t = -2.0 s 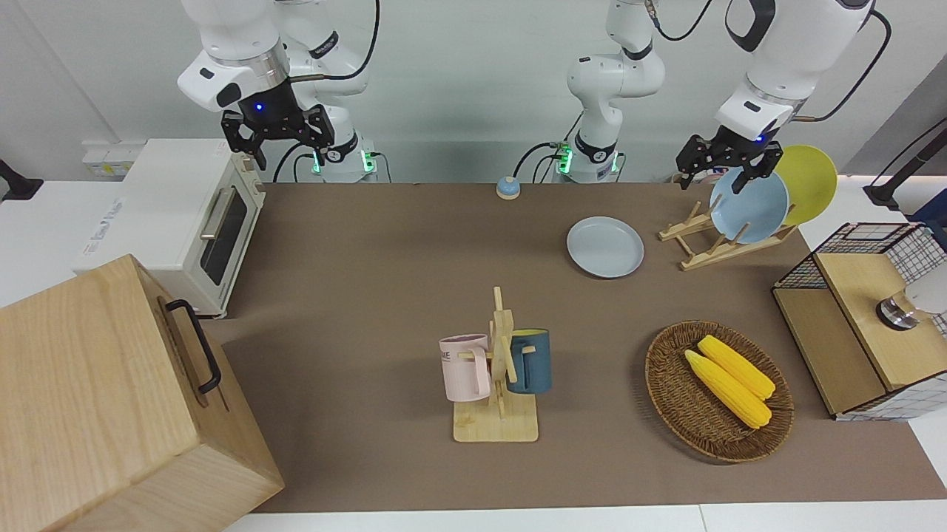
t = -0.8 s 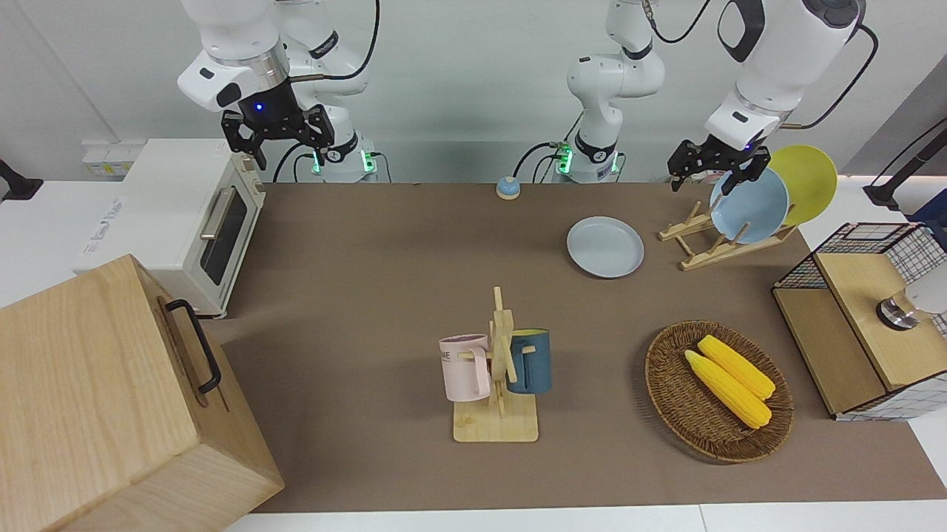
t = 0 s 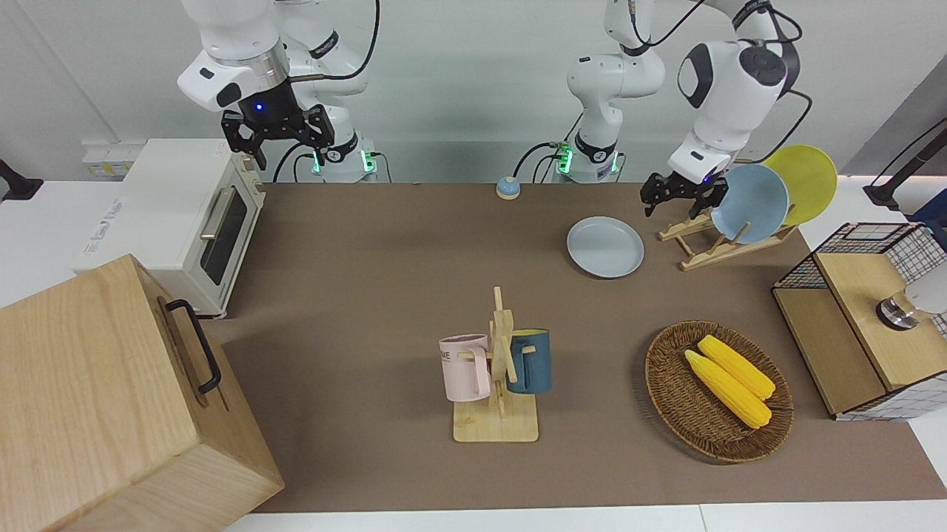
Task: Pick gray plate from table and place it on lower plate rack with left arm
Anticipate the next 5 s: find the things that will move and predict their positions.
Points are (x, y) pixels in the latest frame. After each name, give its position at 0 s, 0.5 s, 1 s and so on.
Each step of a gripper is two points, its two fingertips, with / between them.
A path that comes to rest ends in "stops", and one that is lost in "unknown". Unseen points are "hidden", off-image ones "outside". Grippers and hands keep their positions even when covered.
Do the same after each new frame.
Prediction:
gray plate: (605, 247) (605, 247) (605, 247) (605, 247) (604, 248) (601, 251) (599, 251) (600, 247) (610, 224) (631, 189) (651, 170)
robot's left gripper: (648, 215)/(689, 218) (627, 237)/(664, 239) (620, 245)/(656, 247) (616, 254)/(650, 256) (619, 256)/(646, 258) (631, 258)/(635, 259) (631, 257)/(634, 257) (638, 240)/(642, 240) (650, 219)/(654, 219) (669, 192)/(674, 192) (687, 172)/(692, 172)

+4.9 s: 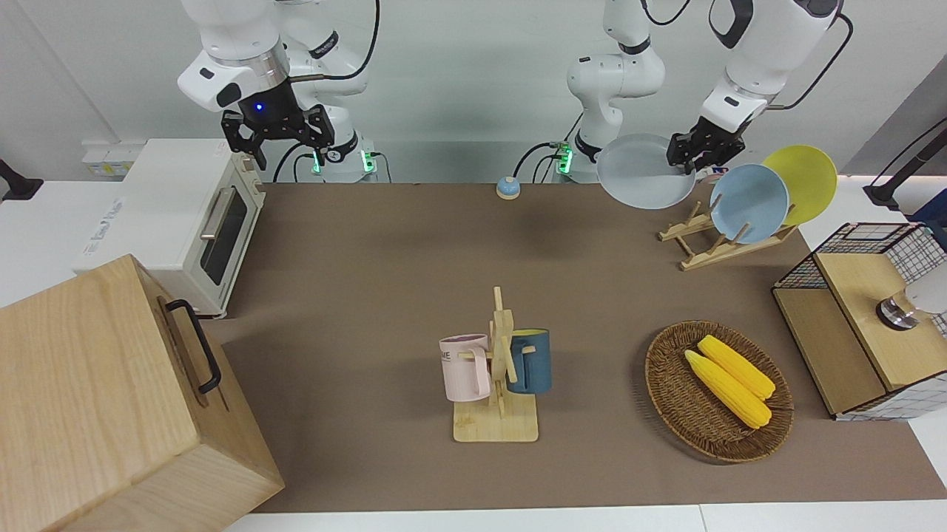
gray plate: (647, 171) (677, 159) (706, 154) (706, 160) (712, 170) (713, 183) (708, 198) (704, 213) (704, 219) stops
robot's left gripper: (685, 174)/(690, 174) (720, 155)/(725, 154) (752, 137)/(758, 135) (745, 140)/(750, 137) (750, 146)/(755, 142) (749, 154)/(753, 150) (733, 173)/(736, 169) (726, 183)/(729, 180) (720, 191)/(730, 177) (712, 202)/(736, 170) (711, 196)/(748, 164)

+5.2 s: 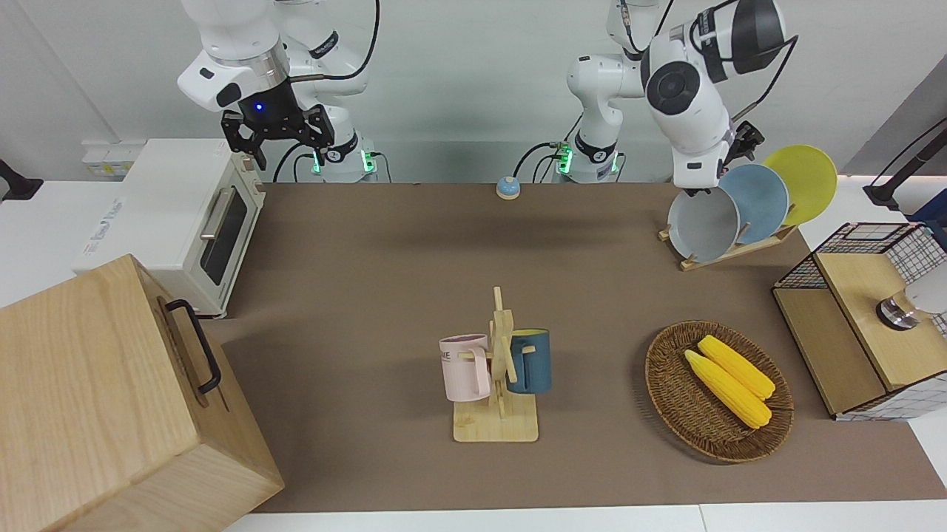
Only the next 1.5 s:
robot's left gripper: (709, 189)/(749, 158) (689, 175)/(732, 150) (671, 156)/(717, 147) (675, 141)/(723, 140)

